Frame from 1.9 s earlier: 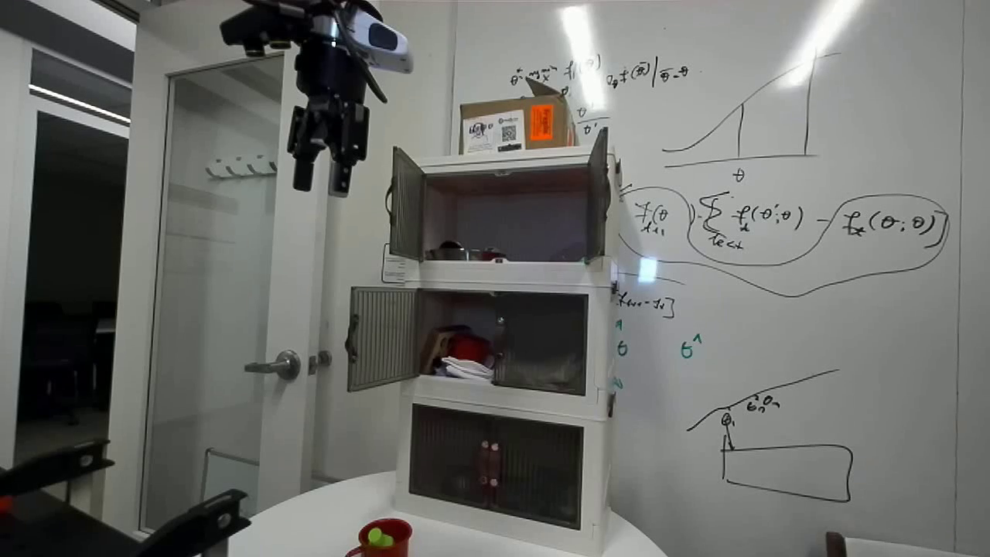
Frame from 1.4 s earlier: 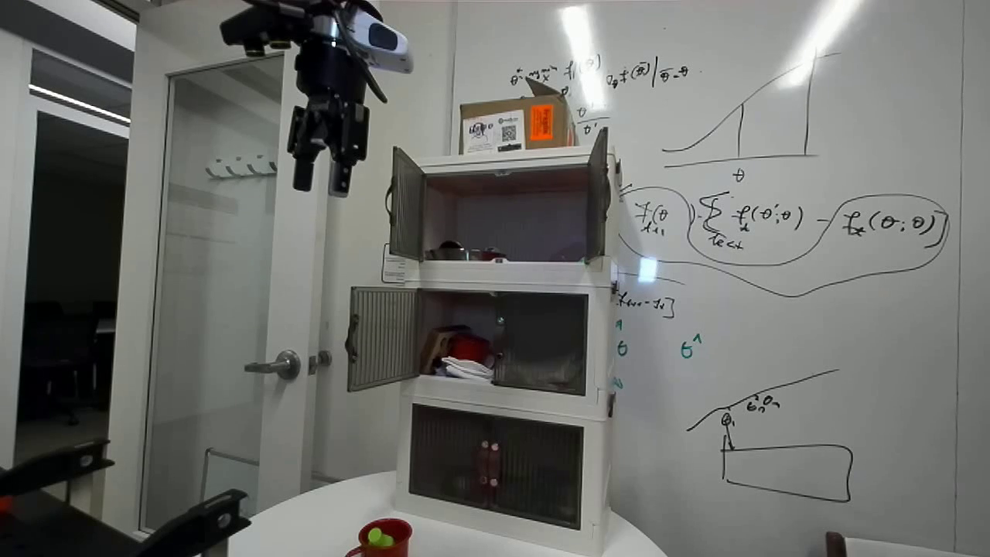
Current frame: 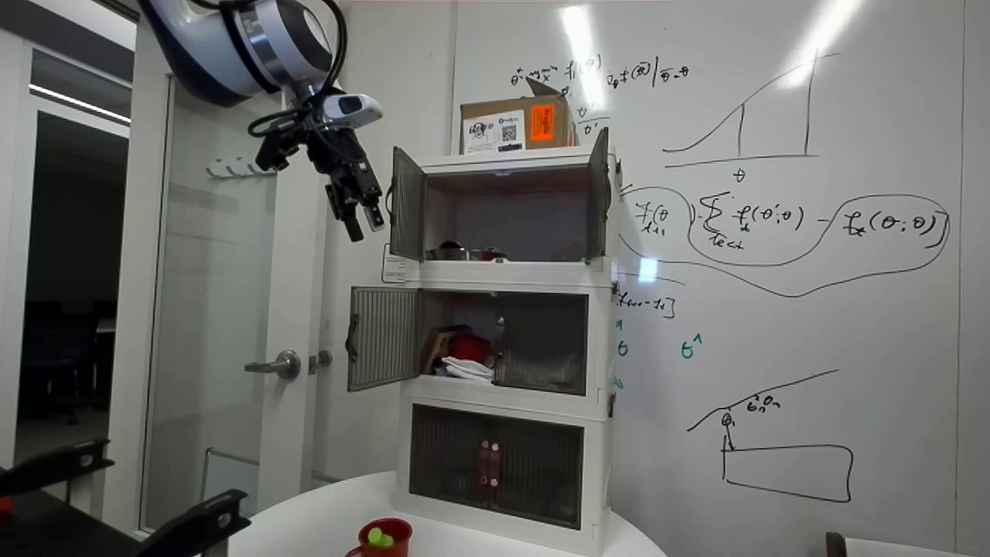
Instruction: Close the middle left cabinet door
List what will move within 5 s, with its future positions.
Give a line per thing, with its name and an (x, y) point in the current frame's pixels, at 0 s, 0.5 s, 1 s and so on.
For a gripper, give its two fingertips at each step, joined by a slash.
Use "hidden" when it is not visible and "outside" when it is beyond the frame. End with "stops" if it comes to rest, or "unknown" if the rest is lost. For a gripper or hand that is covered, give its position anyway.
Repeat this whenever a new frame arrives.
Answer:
smoky translucent cabinet door: (384, 336) (384, 336) (384, 336) (384, 336) (384, 336) (410, 339) (442, 337) (455, 336) stops
smoky translucent cabinet door: (407, 207) (407, 207) (407, 207) (407, 207) (407, 207) (407, 207) (439, 212) (455, 213) (454, 213) (449, 212) (443, 211)
gripper: (381, 231)/(361, 241) (360, 258)/(345, 264) (346, 272)/(336, 272) (349, 285)/(337, 284) (368, 293)/(350, 294) (426, 287)/(403, 295) (500, 289)/(476, 305) (469, 311)/(447, 317) (440, 326)/(416, 321) (446, 323)/(424, 314) (466, 303)/(445, 294)

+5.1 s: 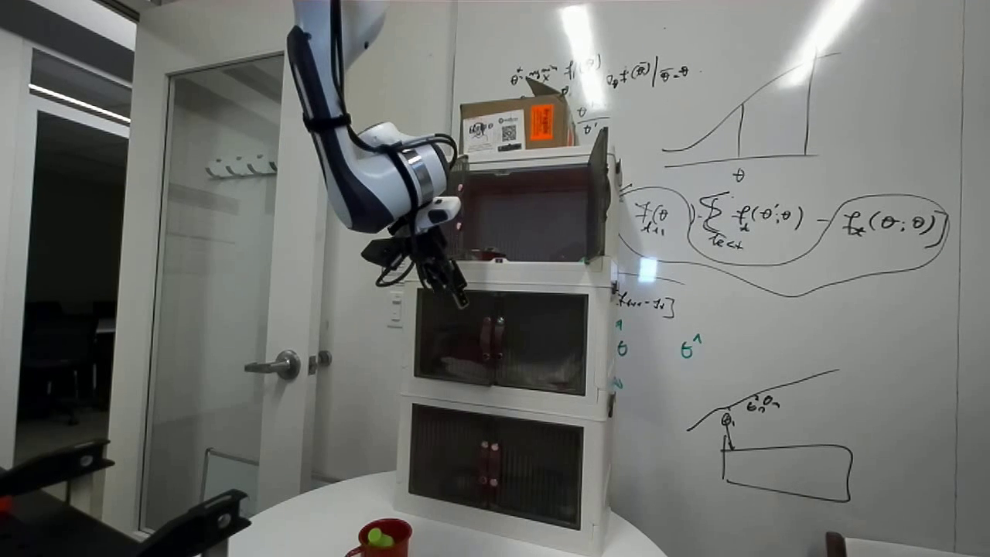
gripper: (464, 307)/(443, 298) (452, 309)/(427, 305) (455, 330)/(429, 327) (468, 352)/(441, 348) (471, 345)/(445, 341) (467, 349)/(440, 345) (457, 350)/(432, 341) (431, 354)/(406, 338) (369, 332)/(336, 309) (384, 394)/(339, 373) (439, 330)/(384, 332)

